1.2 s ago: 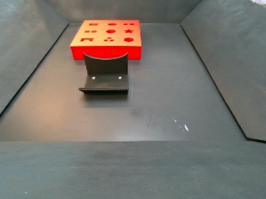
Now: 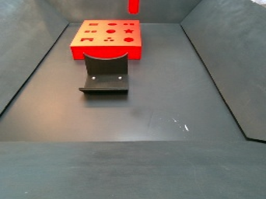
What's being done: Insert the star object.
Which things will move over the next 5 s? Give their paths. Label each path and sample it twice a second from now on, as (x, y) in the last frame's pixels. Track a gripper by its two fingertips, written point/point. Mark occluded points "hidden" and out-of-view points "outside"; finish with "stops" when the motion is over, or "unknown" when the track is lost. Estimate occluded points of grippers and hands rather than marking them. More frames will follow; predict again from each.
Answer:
red star peg: (134, 0) (132, 1) (128, 4) (123, 6) (123, 10) (125, 13) (126, 15) (127, 16) (128, 16) (129, 17) (130, 21)
robot gripper: outside outside outside (116, 3)/(127, 5) (117, 6)/(128, 7) (119, 8)/(130, 10) (120, 10)/(131, 12) (122, 12)/(132, 13) (122, 11)/(133, 13) (123, 12)/(134, 14) (124, 17)/(134, 19)

